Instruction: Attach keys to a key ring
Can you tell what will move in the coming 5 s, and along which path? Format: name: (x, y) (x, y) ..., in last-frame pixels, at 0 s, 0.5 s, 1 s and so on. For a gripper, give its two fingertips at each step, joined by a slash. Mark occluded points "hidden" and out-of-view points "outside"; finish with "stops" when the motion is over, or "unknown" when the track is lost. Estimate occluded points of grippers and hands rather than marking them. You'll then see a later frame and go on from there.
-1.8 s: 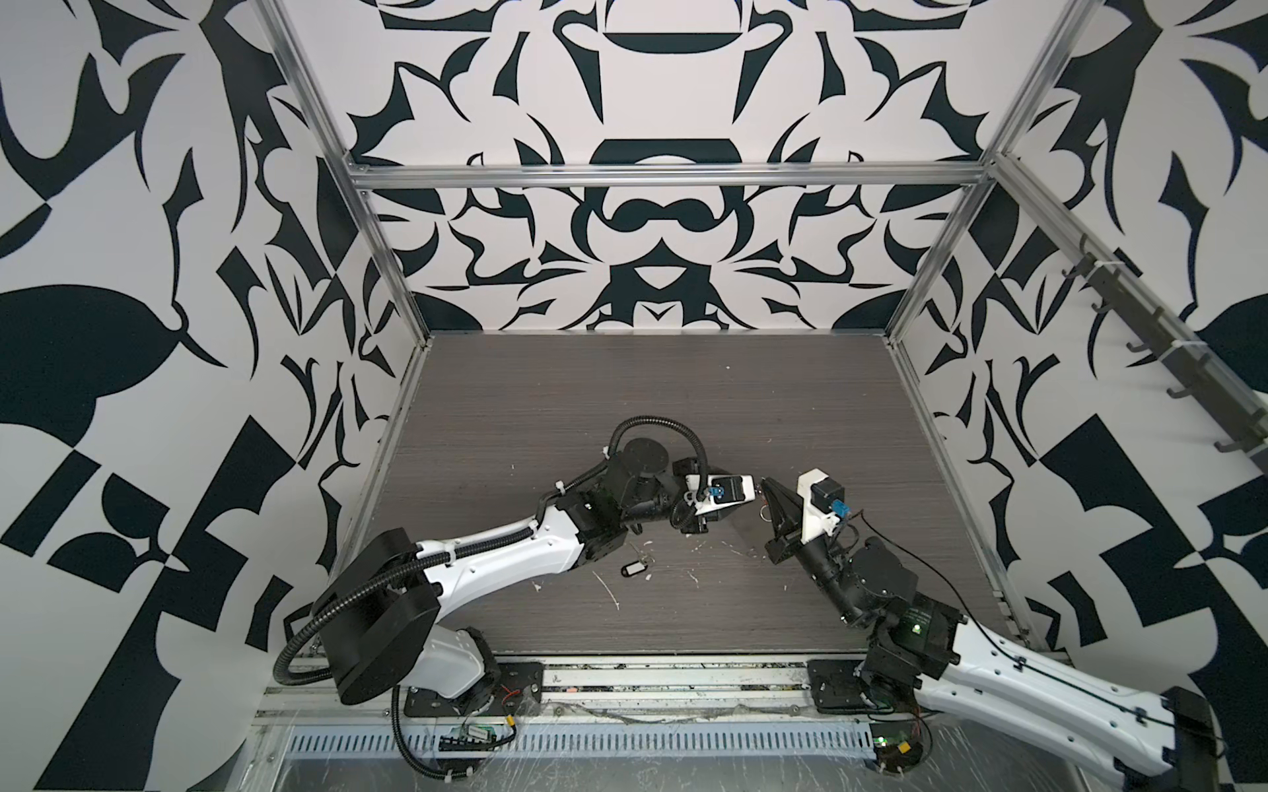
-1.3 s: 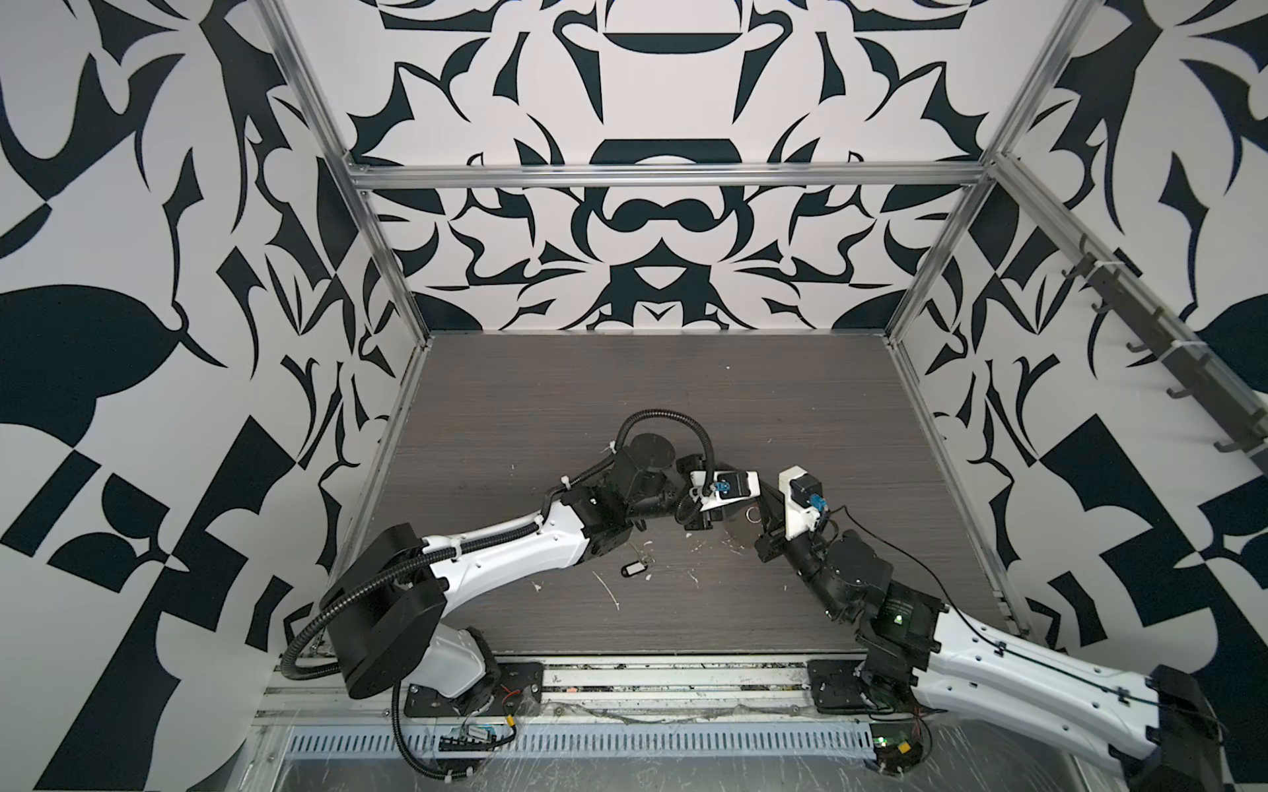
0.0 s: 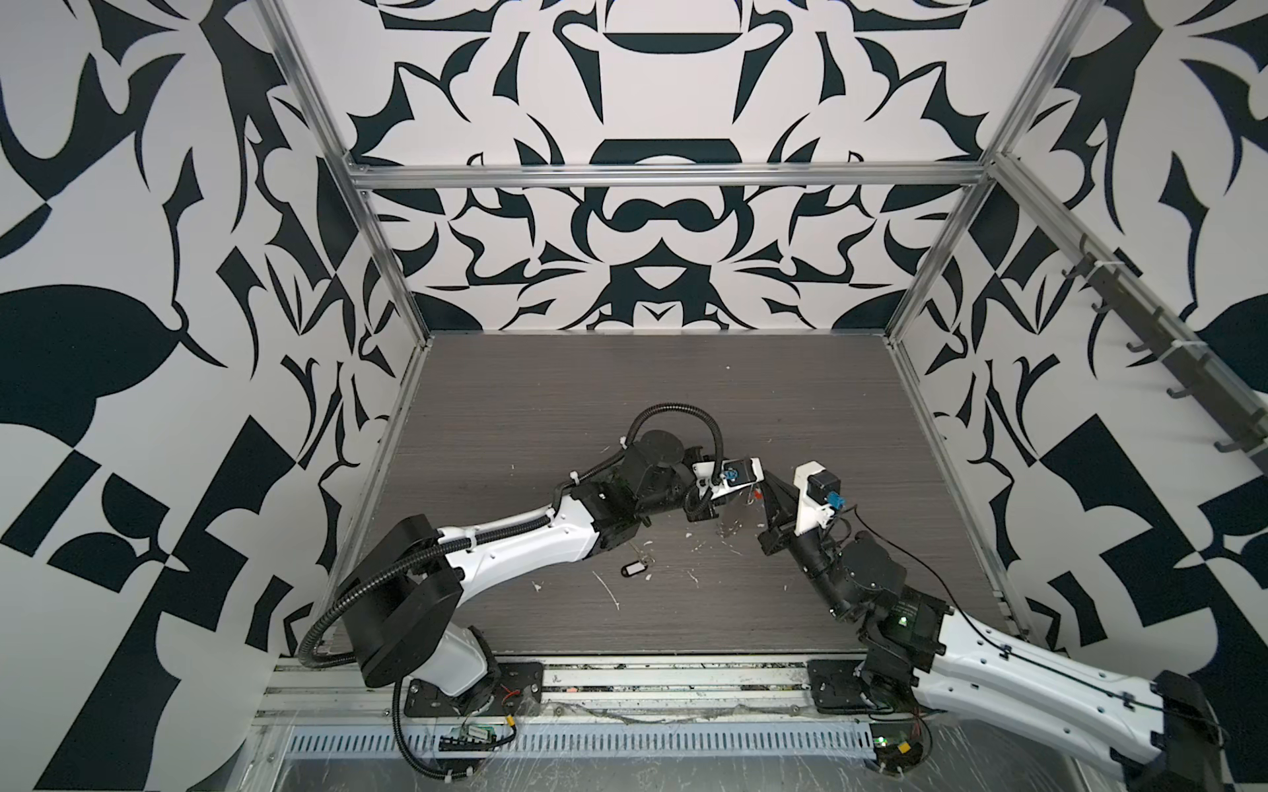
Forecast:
robot's right gripper: (760, 474)/(761, 474) (759, 474)/(760, 474) (759, 474)/(760, 474) (760, 474)/(761, 474) (766, 479)/(797, 470) (778, 473)/(806, 469) (739, 484)/(764, 473) (724, 491)/(745, 477) (736, 479)/(760, 468) (735, 480)/(760, 468) (742, 477)/(746, 475)

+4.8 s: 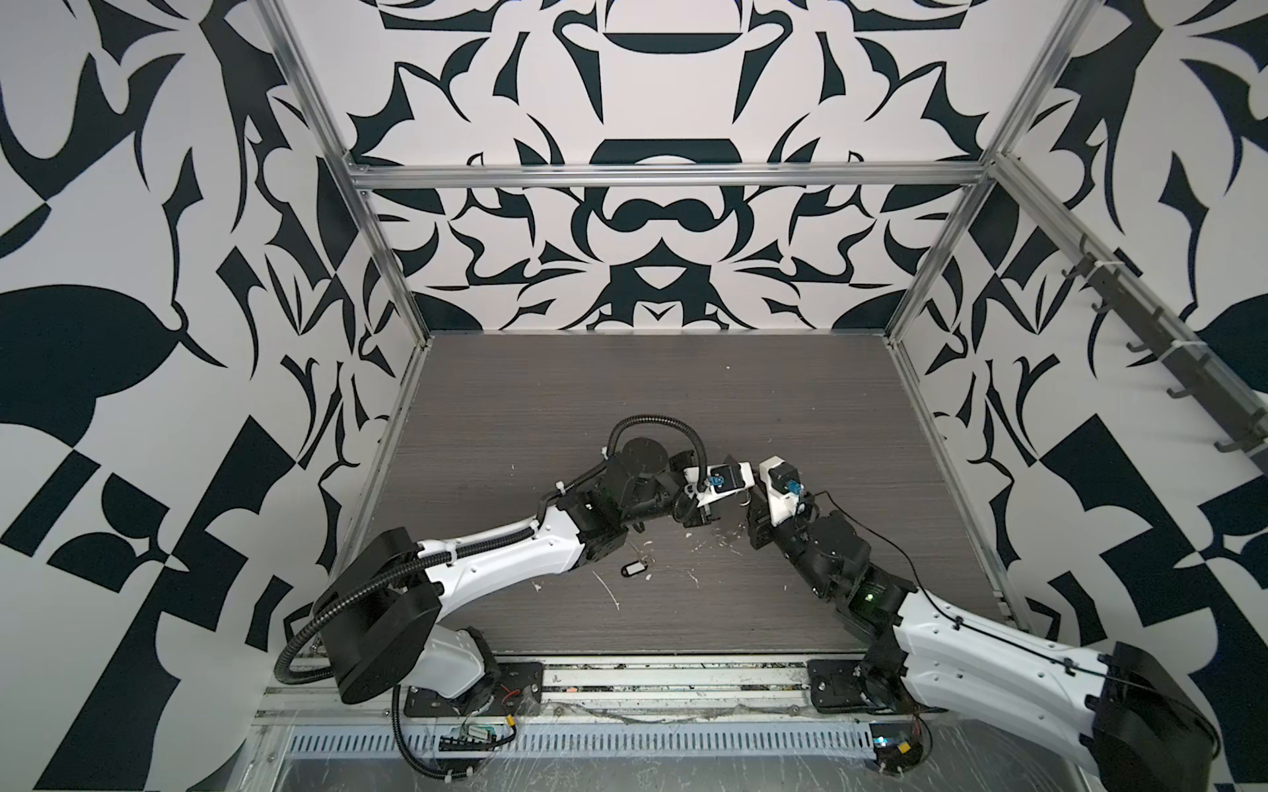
metal key ring plate: (729, 501) (733, 504) (732, 504) (738, 498) (760, 500) (758, 506) (750, 512) (772, 520) (769, 521) (757, 522) (742, 523)
key with red tag: (749, 495) (751, 497) (750, 495) (754, 482) (779, 472) hidden hidden hidden hidden hidden hidden
robot's left gripper: (745, 476)/(745, 476) (744, 477)/(744, 477) (742, 478)/(742, 478) (735, 467)/(738, 475) (711, 439)/(732, 482) (690, 422)/(719, 466) (682, 418)/(713, 460) (658, 402)/(696, 441) (651, 402)/(691, 441) stops
robot's right gripper: (737, 480)/(751, 473) (746, 475)/(746, 475) (751, 472)/(751, 471) (750, 465)/(751, 465) (778, 477)/(779, 477) (773, 458)/(774, 458) (777, 479)/(777, 478) (805, 468)/(805, 468) (812, 453)/(811, 452) (806, 450)/(806, 449) (799, 453)/(799, 453)

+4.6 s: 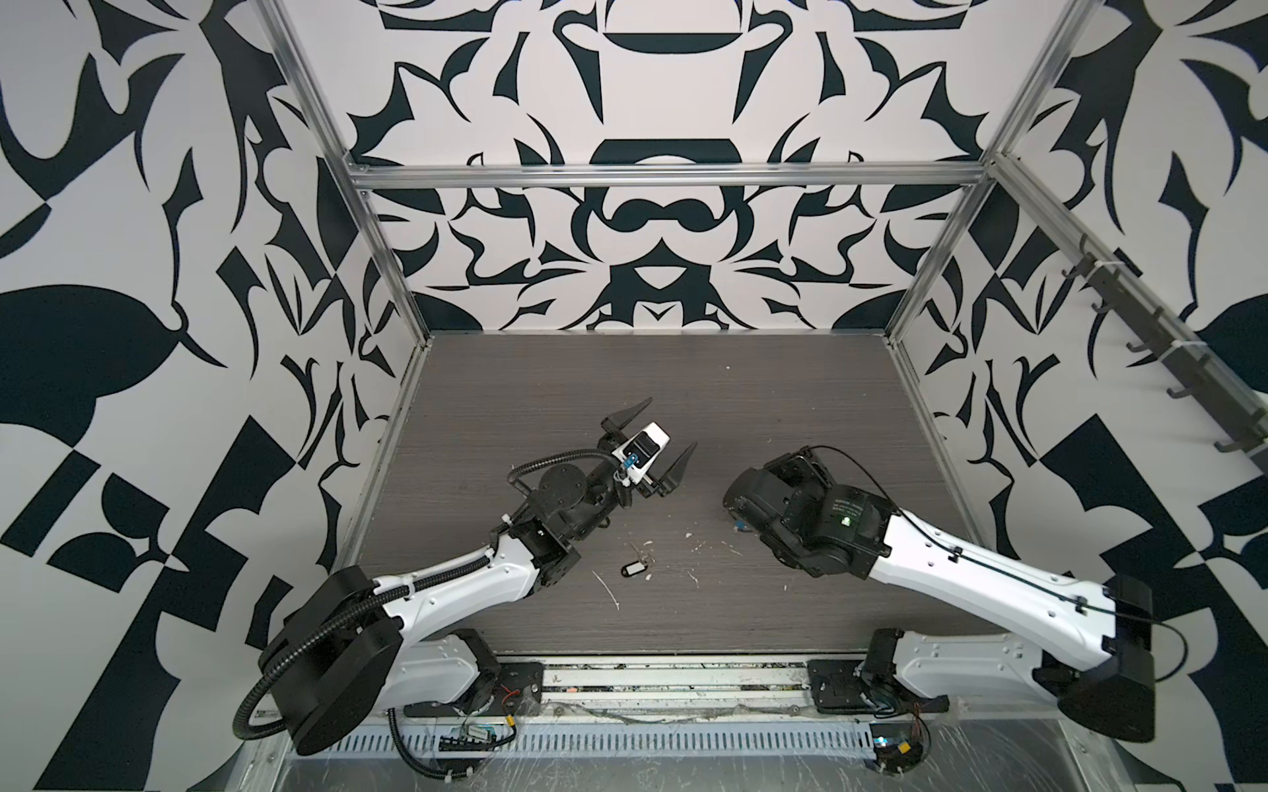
metal key ring plate: (755, 523) (739, 523) (713, 521) (686, 516) (680, 526) (689, 532) (695, 535) stops
robot's left gripper: (650, 400)/(691, 440) (647, 402)/(688, 442) (645, 401)/(687, 441) (624, 399)/(671, 435) stops
robot's right gripper: (805, 451)/(805, 451) (799, 455)/(799, 454) (753, 473)/(753, 473) (710, 485)/(711, 484) (730, 500)/(730, 499) (751, 524)/(751, 523) (763, 527)/(764, 527) (762, 525)/(777, 524) (754, 521)/(762, 520) (750, 531)/(756, 530) (752, 531)/(753, 531)

